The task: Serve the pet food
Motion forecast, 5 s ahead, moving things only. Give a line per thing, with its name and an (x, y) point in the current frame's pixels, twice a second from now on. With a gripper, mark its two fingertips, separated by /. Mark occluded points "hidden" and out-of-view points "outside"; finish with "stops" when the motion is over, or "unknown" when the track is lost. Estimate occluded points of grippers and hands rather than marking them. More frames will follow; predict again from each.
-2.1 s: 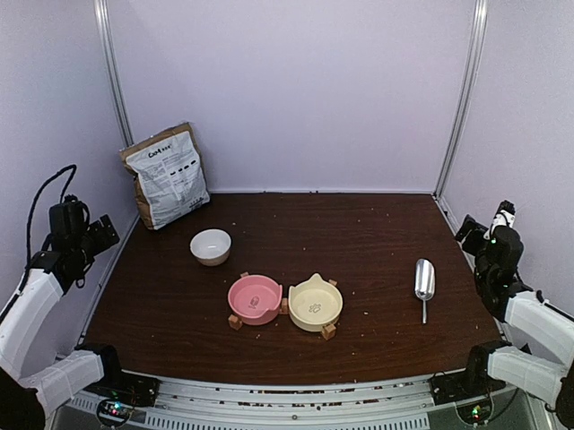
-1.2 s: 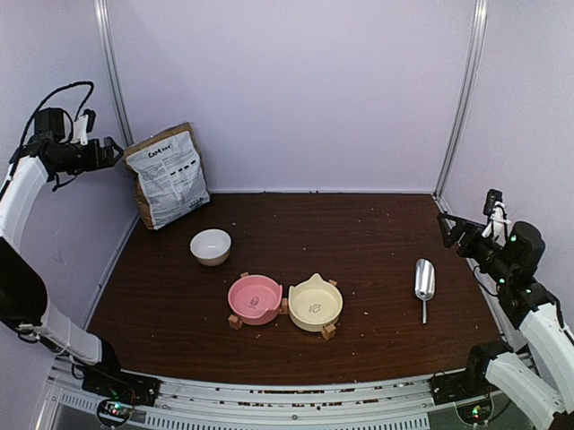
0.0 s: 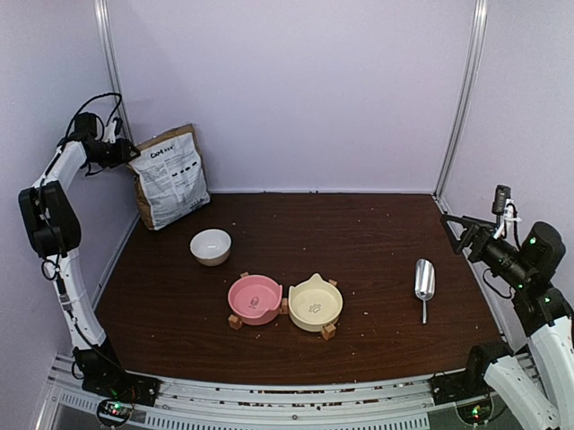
pet food bag: (170, 177) (177, 180) (203, 186) (228, 190) (266, 205) (278, 222) (290, 239) (290, 246) stops
white bowl: (211, 247) (211, 247) (211, 247) (211, 248) (209, 256) stops
pink and cream double pet bowl: (285, 303) (285, 303) (285, 303) (285, 303) (285, 303) (288, 311) (290, 319) stops
robot's left gripper: (133, 158)/(142, 154) (146, 153)/(146, 153) (213, 150)/(214, 150) (247, 158)/(247, 158) (269, 179)/(270, 179) (285, 199)/(286, 199) (307, 221)/(307, 221) (257, 178)/(282, 186) (181, 173)/(215, 176) (143, 170)/(180, 174) (138, 172)/(175, 177)
robot's right gripper: (441, 218)/(460, 219) (439, 219)/(458, 220) (441, 219)/(460, 220) (443, 220)/(461, 221) (442, 222)/(460, 226) (427, 219)/(444, 231) (360, 199)/(385, 209) (302, 181)/(337, 185) (272, 182)/(311, 182) (285, 195)/(315, 190) (291, 196)/(302, 195)

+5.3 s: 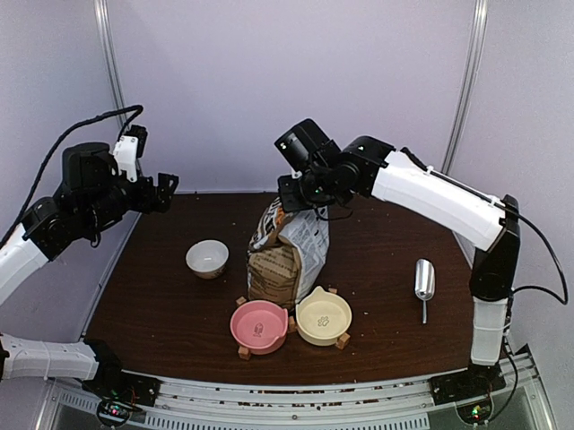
pink and cream double pet bowl: (291, 322) (293, 327) (296, 332) (299, 337) stops
robot's left gripper: (140, 173)/(177, 179) (172, 173)/(201, 184) (219, 173)/(244, 184) (240, 184)/(261, 184) (265, 202)/(282, 200) (269, 204)/(286, 204) (262, 202)/(281, 203) (257, 202)/(276, 203) (253, 204)/(273, 205) stops
robot's right gripper: (292, 198)/(293, 197) (312, 207)/(313, 207) (302, 208)/(303, 208) (313, 164)/(333, 163) (301, 192)/(319, 192) (302, 173)/(316, 175) (301, 170)/(310, 171) (302, 173)/(309, 174) (305, 177)/(309, 177) (299, 179)/(307, 179) (299, 182)/(299, 182)

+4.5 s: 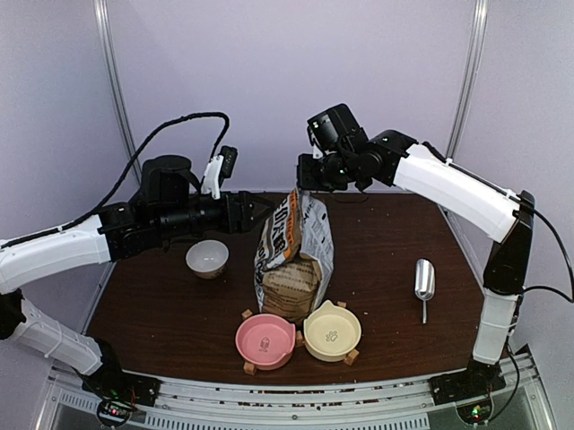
robot's left gripper: (253, 205)/(273, 205) (252, 204)/(272, 205) (269, 180)/(290, 179) (289, 186)/(308, 183) (291, 192)/(310, 189) (295, 189)/(307, 187) (295, 190)/(311, 187) (298, 192)/(308, 190) (286, 198)/(299, 197) (292, 174)/(306, 170) (304, 180)/(312, 176)
robot's right gripper: (299, 179)/(307, 179) (299, 182)/(299, 182) (308, 180)/(309, 180) (310, 180)/(310, 180) (307, 180)/(308, 180) (308, 180)/(308, 180) (308, 181)/(309, 181) (309, 182)/(309, 182) stops

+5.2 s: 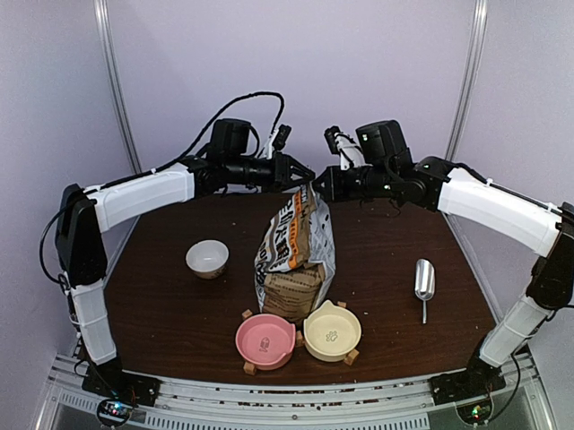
robot's left gripper: (310, 180)/(314, 177) (311, 178)/(311, 178) (306, 179)/(306, 179) (296, 177)/(296, 177) (280, 172)/(296, 170) (284, 201)/(306, 201) (279, 201)/(302, 201) (278, 199)/(302, 198) (284, 205)/(309, 203) (274, 218)/(297, 218) (292, 211)/(293, 211)
robot's right gripper: (313, 186)/(313, 186) (316, 187)/(317, 187) (321, 187)/(321, 187) (325, 183)/(325, 183) (314, 184)/(329, 182) (308, 184)/(330, 185) (309, 198)/(323, 198) (305, 199)/(305, 199) stops

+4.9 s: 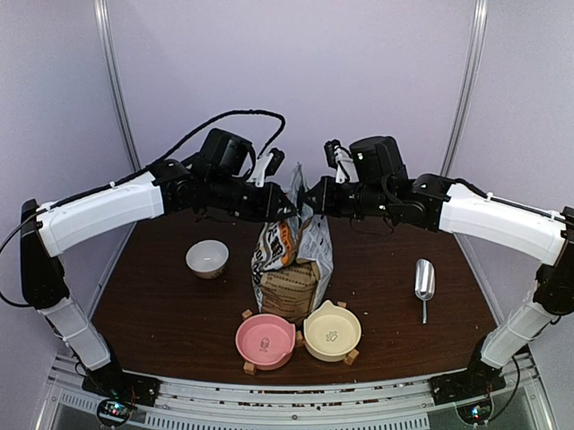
robot's left gripper: (290, 212)/(294, 212) (270, 200)/(271, 200) (250, 195)/(251, 195) (234, 188)/(254, 188) (185, 167)/(214, 169) (144, 189)/(172, 189) (138, 189)/(166, 190) (140, 189)/(167, 190) (141, 190)/(169, 191) stops
robot's right gripper: (304, 199)/(304, 199) (332, 192)/(332, 192) (332, 191)/(333, 191) (323, 183)/(333, 182) (375, 200)/(403, 202) (413, 294)/(440, 300) (416, 302)/(436, 311) (416, 308)/(429, 312) (416, 306)/(425, 308) stops

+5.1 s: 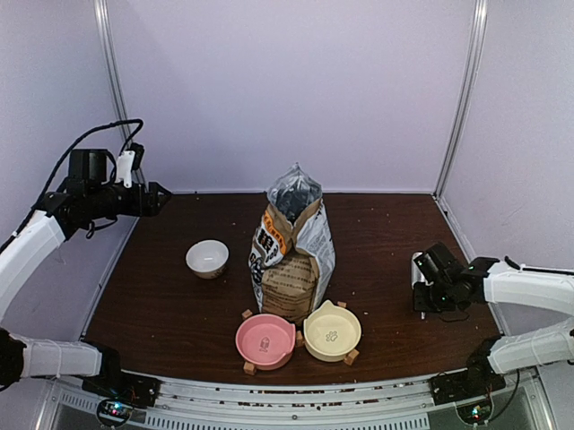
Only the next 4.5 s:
metal scoop: (422, 279) (372, 221) (303, 229) (288, 241) (288, 243) (289, 247) (289, 249) (285, 253) (283, 258) (283, 248)
robot's left gripper: (145, 193)/(171, 195) (200, 188)/(222, 193) (248, 192)/(258, 192) (260, 218)/(266, 217) (261, 225)/(265, 225) (263, 226)/(263, 226) (261, 235)/(266, 235) (257, 243)/(260, 244) (259, 248)/(259, 248) (255, 241)/(256, 241)
robot's right gripper: (419, 301)/(422, 301) (379, 241)/(381, 240) (318, 266)/(320, 263) (317, 263)/(319, 260) (316, 265)/(318, 261) (319, 268)/(321, 265) (318, 264)/(320, 261) (315, 268)/(317, 264) (314, 270)/(317, 264) (324, 240)/(353, 214)

